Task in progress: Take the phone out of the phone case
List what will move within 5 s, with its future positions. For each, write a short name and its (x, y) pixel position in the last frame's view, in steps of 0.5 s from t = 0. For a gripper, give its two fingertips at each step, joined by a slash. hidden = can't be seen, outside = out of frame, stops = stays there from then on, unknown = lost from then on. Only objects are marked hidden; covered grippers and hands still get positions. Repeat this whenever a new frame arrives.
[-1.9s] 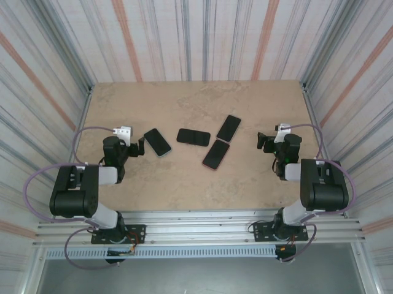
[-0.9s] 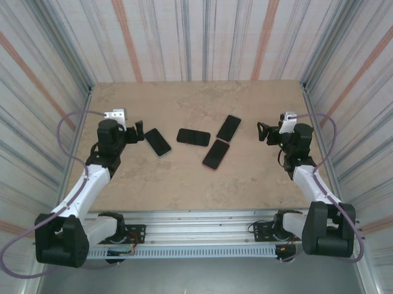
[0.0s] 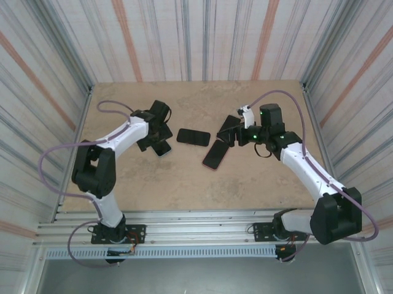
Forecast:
dark teal-edged phone: (157, 142) (157, 142) (157, 142) (160, 137) (163, 131) (166, 127) (171, 126) (175, 124) (185, 114) (183, 107) (183, 104)
light blue phone case: (158, 143) (158, 143) (158, 143) (160, 137) (163, 132) (166, 128) (171, 126) (175, 124) (185, 115) (183, 107) (183, 104)
robot's left gripper: (146, 146)/(164, 136) (146, 147)/(163, 137) (149, 149)/(165, 139) (151, 147)/(163, 139) (152, 141)/(166, 133) (164, 129)/(179, 123) (168, 128)/(183, 122) (166, 125)/(186, 118) (161, 114)/(175, 105) (177, 101)/(182, 96) (181, 94)/(182, 92)
robot's right gripper: (218, 135)/(232, 129) (209, 137)/(222, 130) (205, 137)/(218, 130) (205, 137)/(217, 130) (199, 137)/(212, 134) (186, 141)/(195, 141) (181, 134)/(185, 134) (179, 132)/(180, 133) (187, 123)/(187, 124) (185, 117)/(185, 118) (185, 114)/(185, 115)

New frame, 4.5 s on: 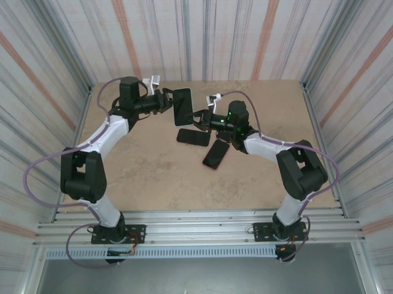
dark teal-edged phone: (183, 107) (183, 104) (183, 104) (184, 104) (184, 104) (183, 101) (184, 100) (185, 98) (186, 97) (186, 97) (187, 100)
light blue phone case: (183, 107) (183, 104) (183, 104) (184, 105) (184, 104) (183, 101) (184, 100) (185, 99) stops
robot's left gripper: (177, 101)/(182, 96) (181, 94)/(182, 92) (182, 90)/(182, 89) (178, 95)/(179, 94) (176, 94)/(177, 93) (176, 94)/(176, 92) (176, 92)/(176, 91) (177, 92)/(177, 90) (180, 91)/(180, 90) (181, 81)/(182, 81) (187, 89)/(187, 89)
robot's right gripper: (185, 117)/(185, 118) (185, 114)/(185, 115) (186, 111)/(186, 114) (189, 119)/(192, 123) (186, 119)/(188, 122) (185, 118)/(185, 120) (186, 117)/(186, 117) (186, 117)/(187, 117) (189, 118)/(191, 118) (203, 126)/(208, 121) (196, 131)/(198, 123)

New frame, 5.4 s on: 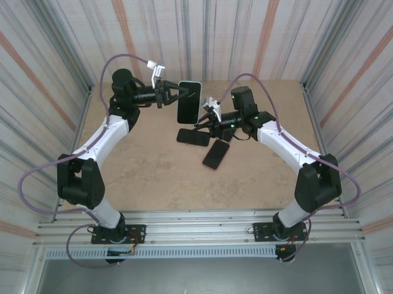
robot's left gripper: (188, 90)/(188, 91) (189, 91)/(189, 92) (189, 91)/(189, 92) (189, 91)/(189, 92) (189, 90)/(189, 90) (192, 93)/(192, 93) (191, 88)/(191, 87) (184, 91)/(184, 90) (185, 91)/(185, 89) (185, 93)/(185, 89) (185, 101)/(186, 90)
robot's right gripper: (193, 132)/(194, 126) (193, 127)/(193, 125) (193, 129)/(194, 126) (194, 128)/(194, 126) (194, 124)/(195, 122) (194, 120)/(195, 115) (197, 114)/(201, 110) (199, 112)/(201, 115) (198, 109)/(198, 111) (197, 106)/(197, 107) (198, 105)/(198, 106)

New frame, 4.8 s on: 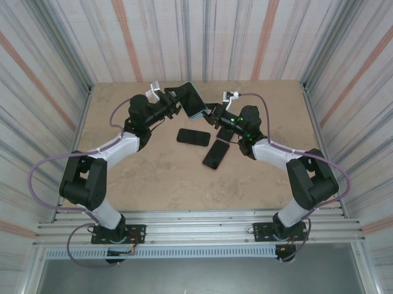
dark teal-edged phone: (191, 100) (194, 95) (195, 92) (194, 92) (194, 92) (195, 93) (196, 92) (196, 91) (184, 87) (161, 94) (146, 106)
light blue phone case: (192, 101) (195, 97) (195, 94) (194, 94) (195, 95) (196, 95) (196, 95) (196, 95) (198, 97) (192, 103) (181, 110)
robot's left gripper: (186, 97)/(186, 88) (183, 108)/(184, 97) (191, 114)/(192, 104) (196, 112)/(197, 103) (197, 109)/(197, 101) (196, 108)/(196, 100) (196, 100)/(196, 95) (196, 98)/(196, 97) (187, 92)/(187, 90) (160, 101)/(160, 100) (142, 119)/(142, 118)
robot's right gripper: (197, 105)/(197, 106) (201, 100)/(201, 101) (201, 98)/(201, 99) (199, 98)/(199, 99) (199, 98)/(199, 99) (200, 99)/(201, 99) (200, 100)/(200, 100) (200, 101)/(200, 101) (204, 104)/(204, 105) (198, 111)/(199, 112) (180, 115)/(181, 116)

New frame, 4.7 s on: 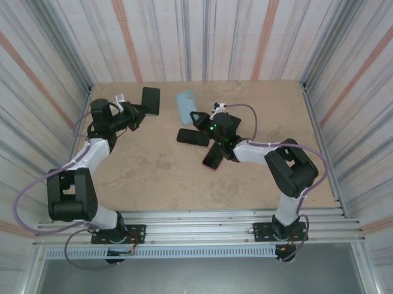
dark teal-edged phone: (150, 101) (143, 109) (136, 118) (129, 126) (129, 128) stops
light blue phone case: (187, 107) (176, 111) (166, 116) (155, 120) (153, 123) (151, 127) (149, 128) (147, 128) stops
robot's left gripper: (150, 108)/(150, 107) (136, 123)/(136, 122) (130, 129)/(130, 127) (128, 132)/(128, 130) (127, 139)/(129, 132) (124, 141)/(128, 132) (121, 143)/(127, 133) (119, 144)/(126, 134) (117, 140)/(124, 131) (116, 135)/(124, 125) (136, 138)/(144, 127)
robot's right gripper: (191, 114)/(192, 114) (174, 117)/(175, 118) (165, 121)/(166, 122) (158, 124)/(159, 125) (155, 127)/(156, 128) (154, 132)/(156, 132) (149, 130)/(151, 131) (146, 135)/(148, 136) (145, 134)/(148, 134) (151, 130)/(162, 131) (174, 127)/(191, 121)

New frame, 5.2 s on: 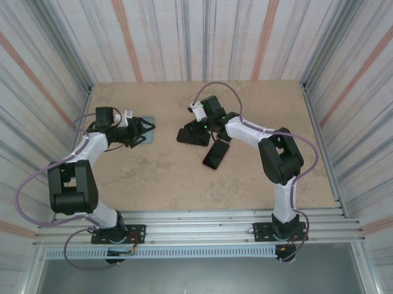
phone in black case: (193, 137) (193, 137) (193, 137) (193, 137) (193, 137) (193, 137) (194, 135) (194, 132) (195, 129) (192, 127) (190, 128)
robot's left gripper: (146, 138)/(154, 127) (153, 136)/(161, 126) (153, 137)/(161, 126) (153, 137)/(161, 127) (153, 138)/(161, 127) (153, 140)/(161, 130) (153, 140)/(161, 130) (157, 139)/(166, 130) (170, 134)/(179, 126) (179, 127)/(185, 122) (183, 122)/(185, 120)
robot's right gripper: (183, 132)/(198, 123) (190, 141)/(199, 126) (192, 142)/(199, 128) (192, 145)/(198, 130) (192, 145)/(197, 130) (193, 146)/(198, 131) (194, 144)/(198, 132) (195, 143)/(203, 134) (191, 135)/(201, 127) (189, 132)/(199, 126) (186, 133)/(196, 127)

